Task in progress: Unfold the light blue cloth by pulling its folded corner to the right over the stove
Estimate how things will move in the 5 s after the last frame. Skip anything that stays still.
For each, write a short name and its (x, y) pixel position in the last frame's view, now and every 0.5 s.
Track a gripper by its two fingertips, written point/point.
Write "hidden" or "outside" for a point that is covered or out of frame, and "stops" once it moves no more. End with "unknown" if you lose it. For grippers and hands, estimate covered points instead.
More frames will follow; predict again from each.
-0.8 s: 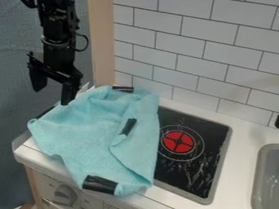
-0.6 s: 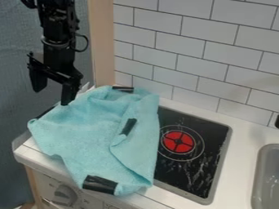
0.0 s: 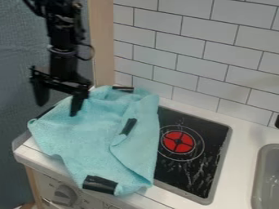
light blue cloth: (102, 137) (102, 137) (102, 137) (102, 137) (101, 137) (101, 137) (101, 136) (103, 136) (106, 135) (119, 135) (137, 141)
black robot gripper: (41, 105)/(73, 116) (86, 110)/(117, 124) (101, 122)/(129, 138) (104, 129)/(130, 146) (110, 133)/(124, 143) (115, 134)/(121, 140) (118, 128)/(124, 133) (141, 125)/(148, 129) (179, 124)/(185, 128) (211, 133)/(218, 137) (228, 149)/(236, 153)

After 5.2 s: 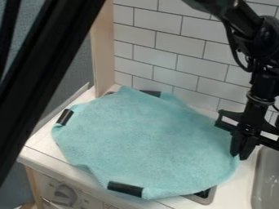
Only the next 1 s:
black robot gripper: (234, 155)/(242, 159) (225, 152)/(250, 163) (219, 138)/(255, 153)

